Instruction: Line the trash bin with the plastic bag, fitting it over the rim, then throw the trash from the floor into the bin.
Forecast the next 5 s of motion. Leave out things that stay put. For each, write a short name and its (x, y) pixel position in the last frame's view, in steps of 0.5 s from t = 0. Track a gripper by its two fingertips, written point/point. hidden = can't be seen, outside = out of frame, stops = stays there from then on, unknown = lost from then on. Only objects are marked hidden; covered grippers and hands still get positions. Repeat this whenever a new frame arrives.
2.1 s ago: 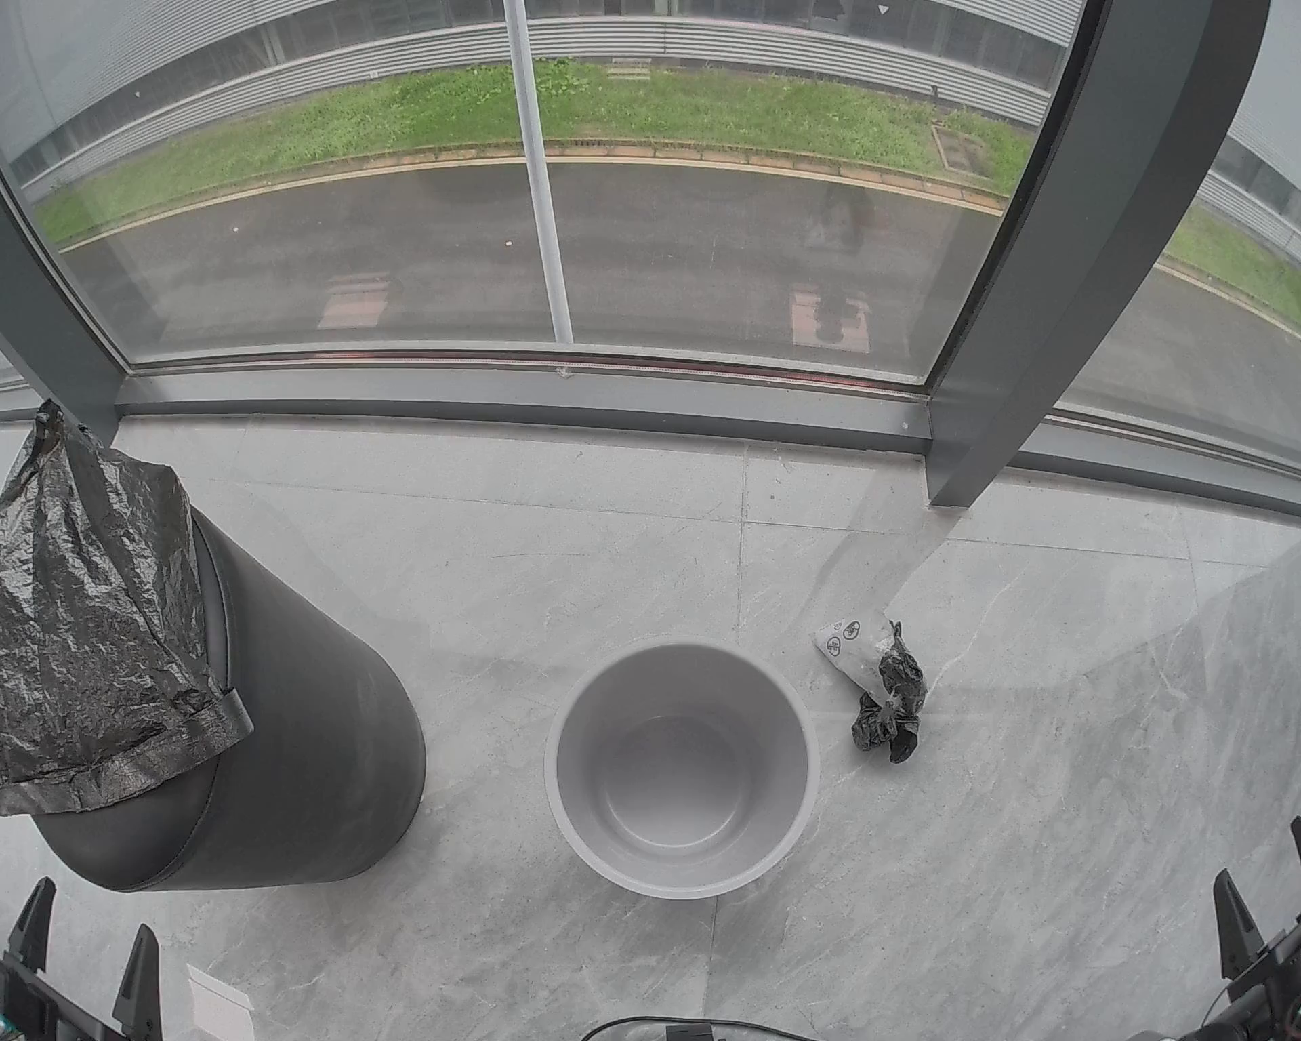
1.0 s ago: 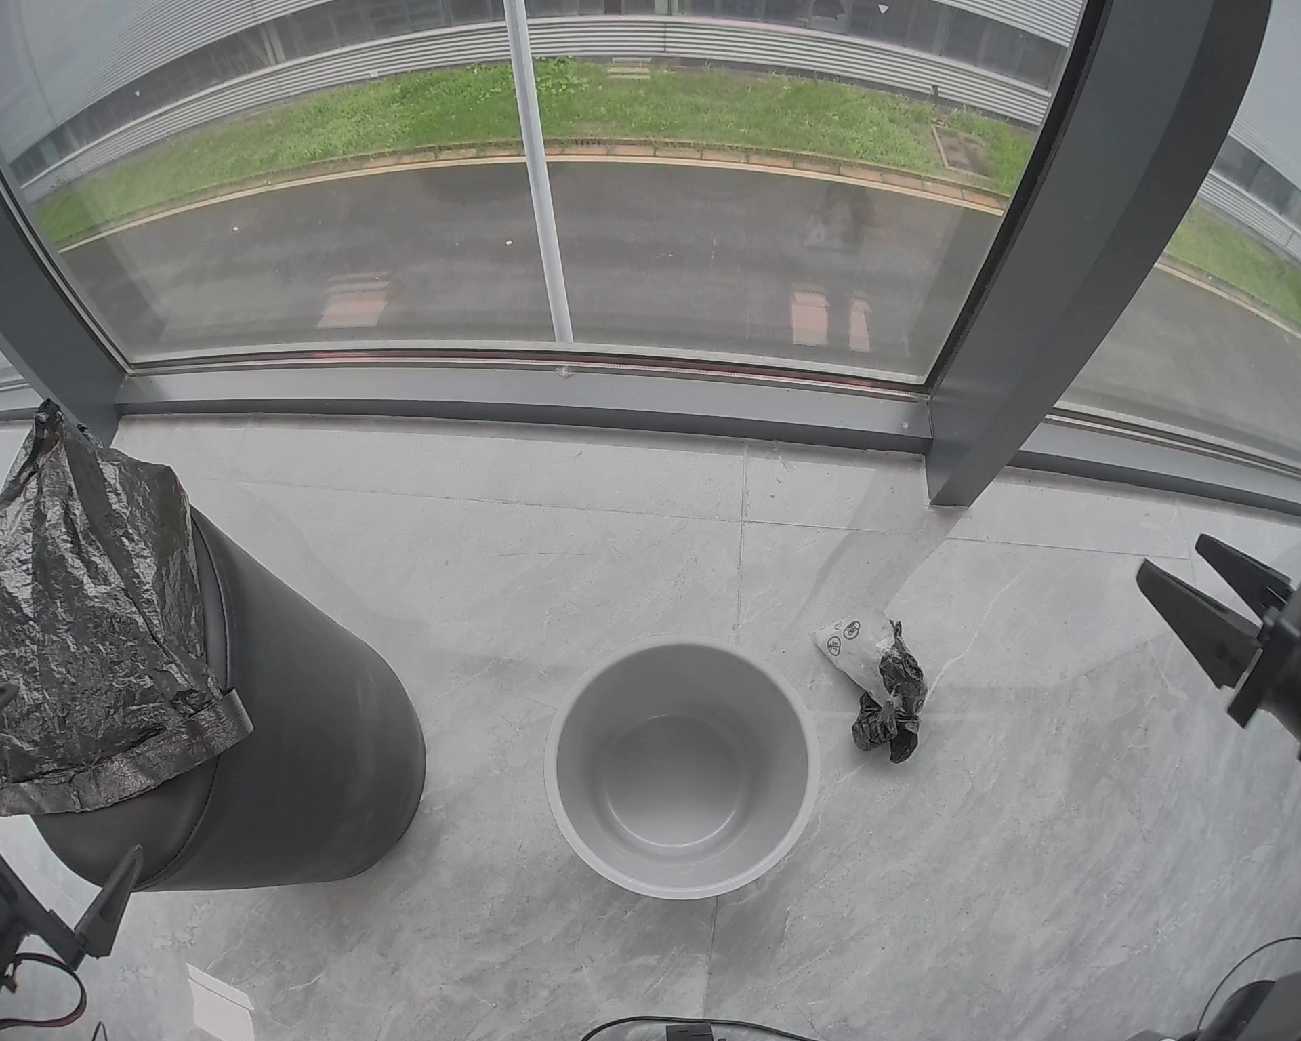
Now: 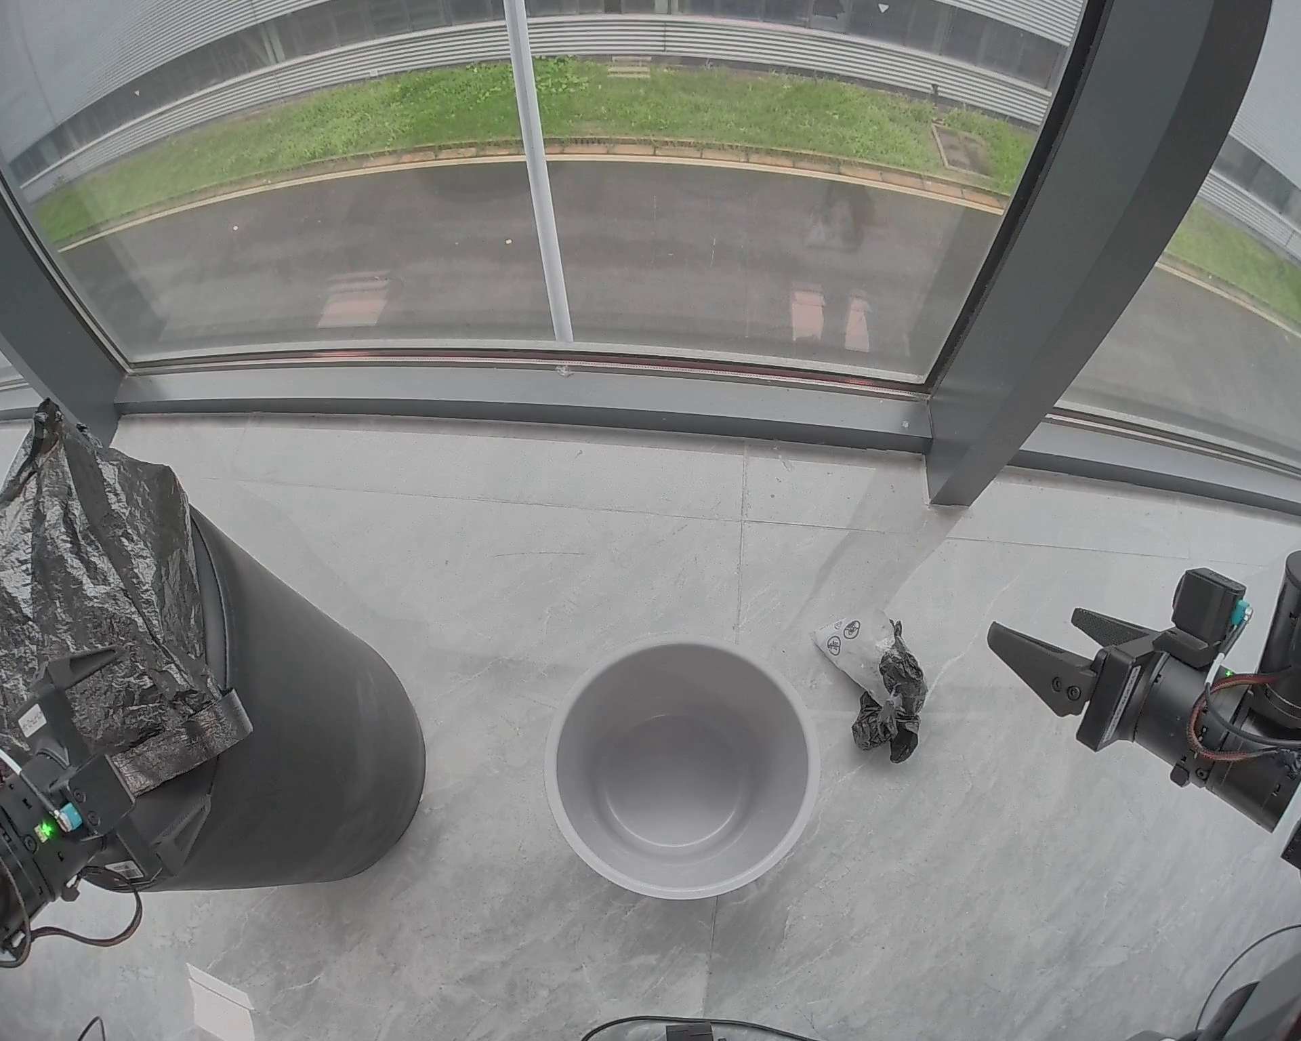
black plastic bag: (98, 630) (98, 630) (93, 621) (87, 612) (82, 602) (106, 586) (179, 514) (260, 459) (350, 386) (395, 353) (422, 335)
robot's left gripper: (131, 663)/(209, 801) (152, 627)/(232, 757) (161, 612)/(241, 737) (190, 668)/(196, 677) (187, 654)/(191, 659) (195, 539)/(199, 539) (222, 451)/(221, 445) (193, 403)/(187, 393) (208, 251)/(200, 239) (263, 244)/(256, 232) (311, 208)/(306, 196)
robot's right gripper: (999, 631)/(1077, 617) (1000, 630)/(1079, 618) (1000, 631)/(1079, 618) (1001, 630)/(1079, 618) (1001, 631)/(1080, 619) (998, 637)/(1077, 624) (980, 644)/(1061, 628) (876, 650)/(969, 612) (695, 700)/(823, 635) (581, 753)/(729, 657) (469, 754)/(631, 658)

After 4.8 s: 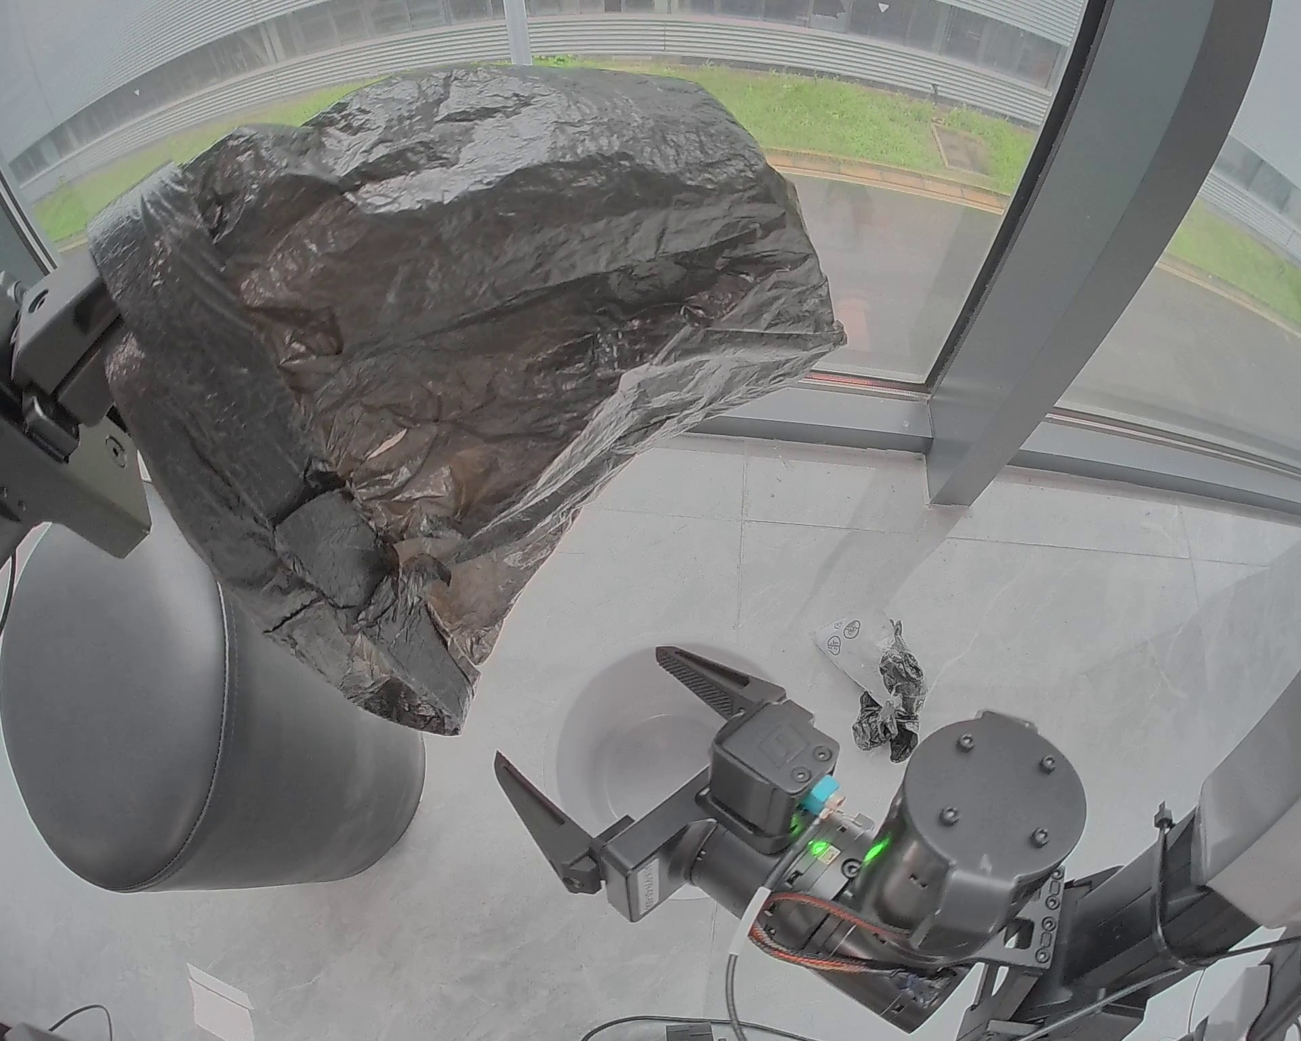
black plastic bag: (423, 333) (421, 336) (372, 321) (356, 309) (366, 297) (438, 459) (510, 620) (577, 758) (667, 826) (685, 838) (676, 840)
robot's left gripper: (278, 208)/(272, 196) (323, 208)/(317, 195) (185, 159)/(176, 145) (74, 147)/(64, 134) (75, 154)/(66, 141) (122, 223)/(112, 210) (386, 535)/(382, 527) (531, 684)/(532, 679) (569, 765)/(571, 763) (602, 827)/(605, 825) (582, 844)/(585, 842)
robot's right gripper: (505, 759)/(660, 659) (424, 754)/(583, 661) (440, 703)/(591, 633) (446, 680)/(596, 616) (515, 643)/(527, 638) (587, 659)/(593, 656) (728, 755)/(733, 751) (757, 854)/(762, 850) (806, 889)/(809, 886) (800, 865)/(804, 862) (765, 875)/(769, 872)

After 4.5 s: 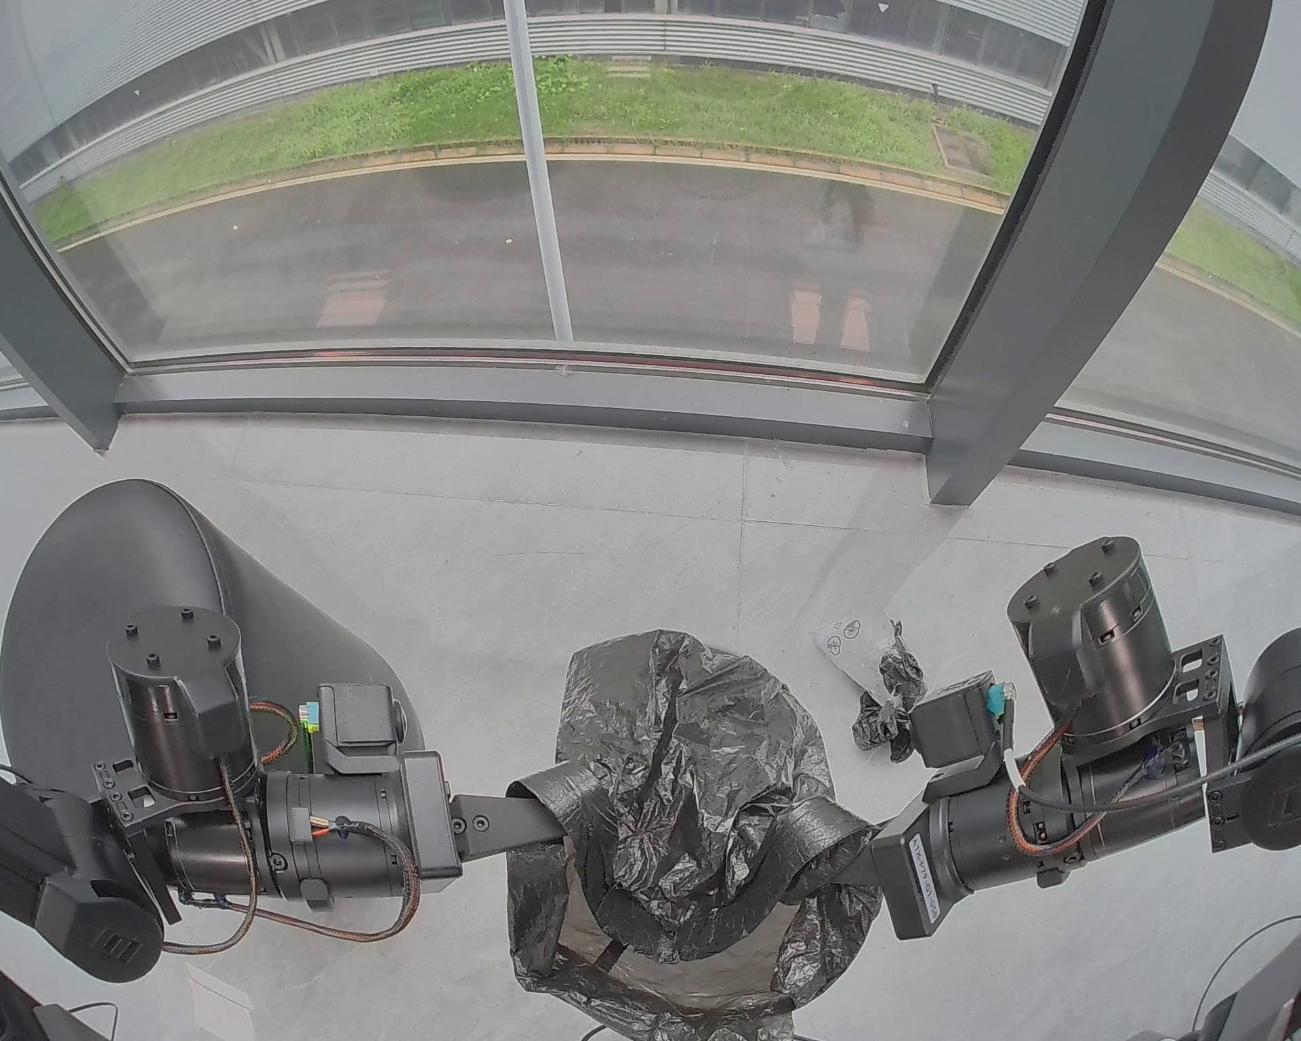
black plastic bag: (685, 838) (676, 840) (666, 843) (669, 840) (667, 817) (663, 791) (665, 789) (677, 800) (685, 807) (666, 802) (659, 801)
robot's left gripper: (602, 827)/(605, 825) (582, 844)/(585, 842) (595, 842)/(598, 841) (611, 857)/(613, 855) (636, 823)/(639, 822) (624, 753)/(626, 751) (630, 742)/(633, 739) (635, 774)/(637, 772) (640, 780)/(643, 778) stops
robot's right gripper: (800, 865)/(804, 862) (765, 875)/(769, 872) (755, 866)/(759, 864) (759, 890)/(763, 888) (761, 822)/(764, 821) (750, 772)/(753, 771) (775, 770)/(778, 769) (811, 809)/(814, 808) (833, 832)/(836, 831) (805, 843)/(876, 815) (777, 813)/(858, 765)

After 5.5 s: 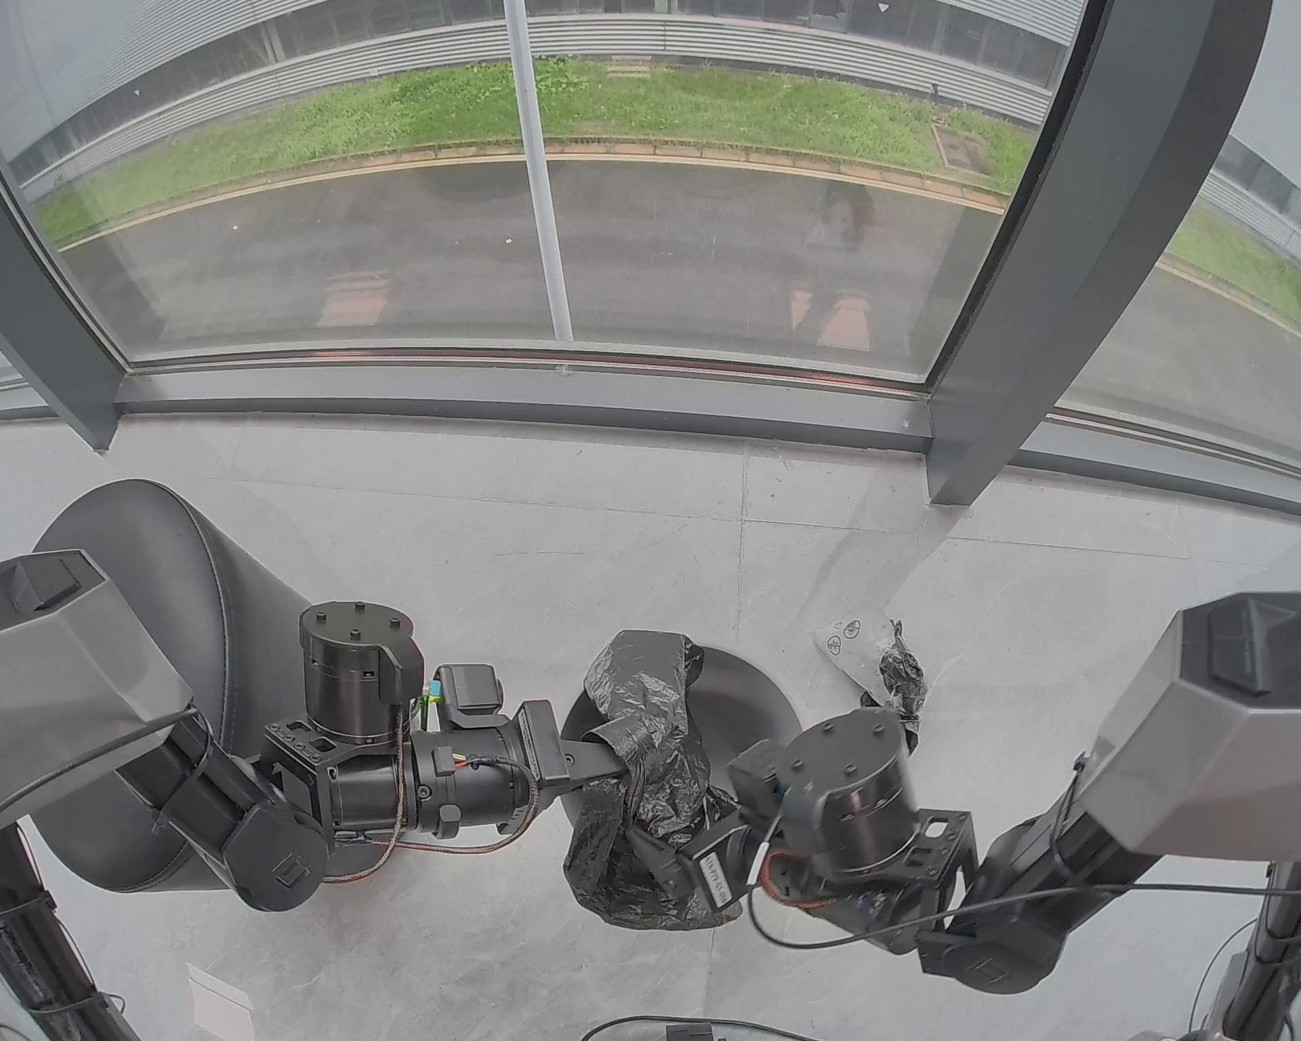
black plastic bag: (648, 793) (646, 791) (646, 791) (654, 787) (661, 784) (679, 776) (685, 770) (688, 756) (692, 747) stops
robot's left gripper: (645, 770)/(648, 768) (645, 766)/(647, 764) (644, 766)/(647, 763) (643, 767)/(646, 765) (641, 767)/(643, 765) (644, 767)/(646, 766) (583, 741)/(586, 740) (572, 712)/(577, 712) (561, 698)/(566, 698) (517, 686)/(618, 697) (474, 682)/(577, 705)
robot's right gripper: (639, 829)/(744, 761) (621, 878)/(720, 808) (652, 861)/(737, 804) (697, 821)/(701, 818) (731, 755)/(736, 753) (747, 692)/(751, 690) (751, 663)/(755, 661) (744, 629)/(749, 628) (750, 611)/(754, 610) stops

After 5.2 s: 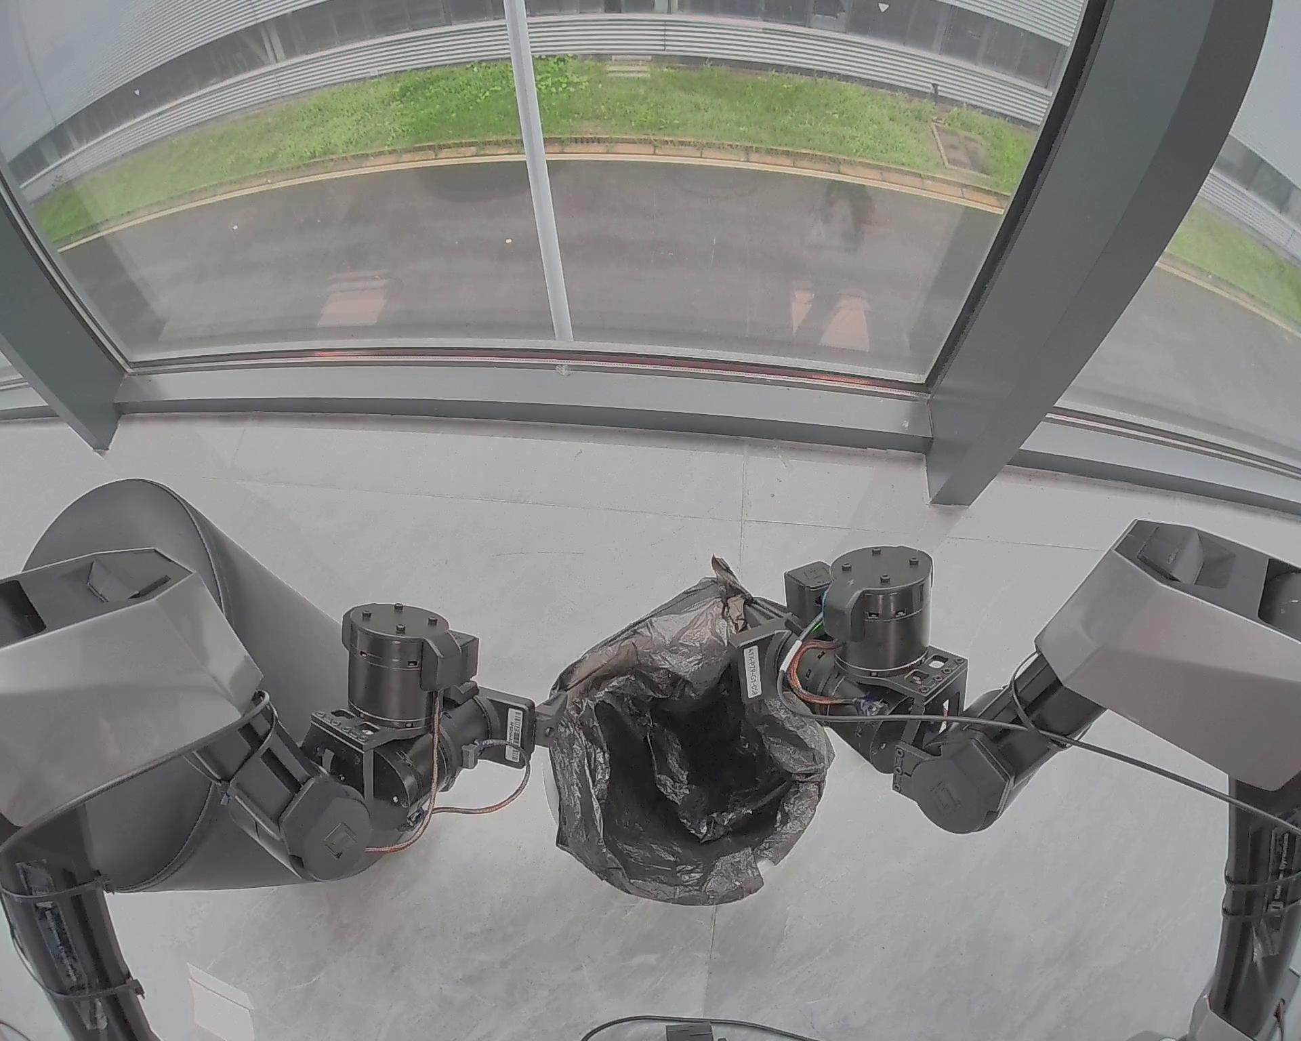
robot's left gripper: (461, 681)/(562, 707) (451, 680)/(548, 706) (452, 683)/(548, 706) (453, 671)/(550, 687) (436, 656)/(532, 671) (442, 690)/(536, 705) (449, 701)/(542, 715) (449, 690)/(543, 703) (445, 666)/(541, 669) (447, 665)/(545, 661) (443, 662)/(542, 658)
robot's right gripper: (750, 607)/(754, 605) (747, 591)/(751, 590) (750, 588)/(754, 587) (750, 591)/(754, 590) (750, 598)/(754, 597) (751, 599)/(755, 598) (752, 596)/(757, 595) (707, 602)/(804, 576) (672, 613)/(775, 582) (609, 680)/(716, 638) (606, 703)/(705, 664)

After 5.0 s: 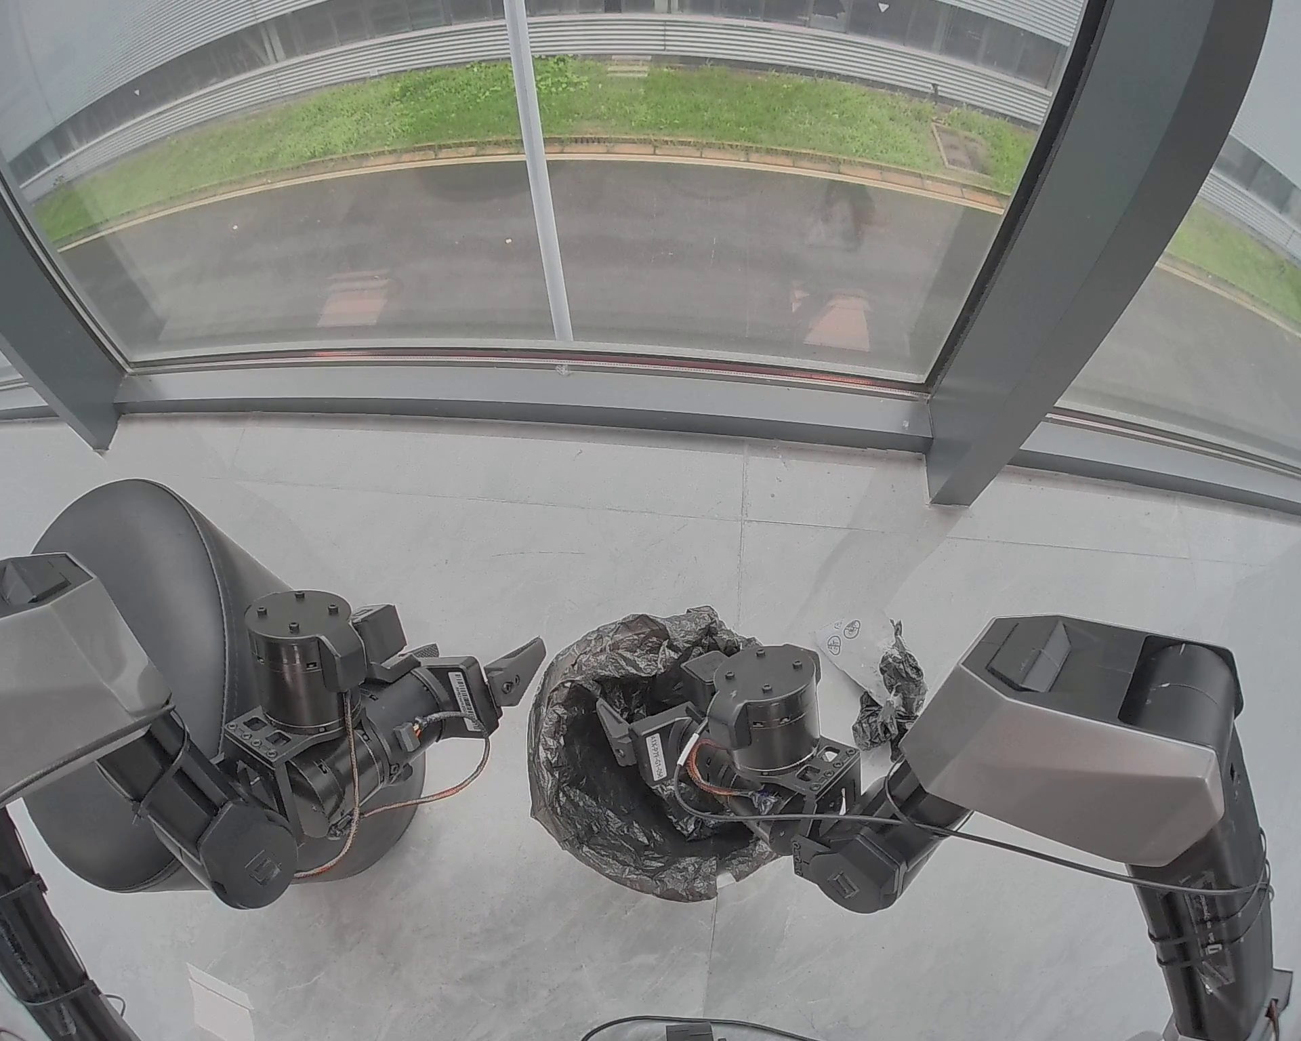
robot's left gripper: (443, 662)/(542, 658) (444, 651)/(542, 647) (442, 667)/(541, 665) (446, 671)/(546, 671) (448, 673)/(547, 672) (449, 676)/(549, 675) (451, 674)/(551, 675) (465, 684)/(567, 688) (482, 696)/(586, 706) stops
robot's right gripper: (606, 703)/(705, 664) (635, 698)/(729, 665) (591, 741)/(689, 698) (588, 718)/(689, 676) (587, 690)/(683, 655) (585, 707)/(684, 669) (634, 678)/(742, 646) (763, 601)/(856, 589) (819, 568)/(900, 566) (850, 591)/(925, 587) (866, 608)/(937, 605)

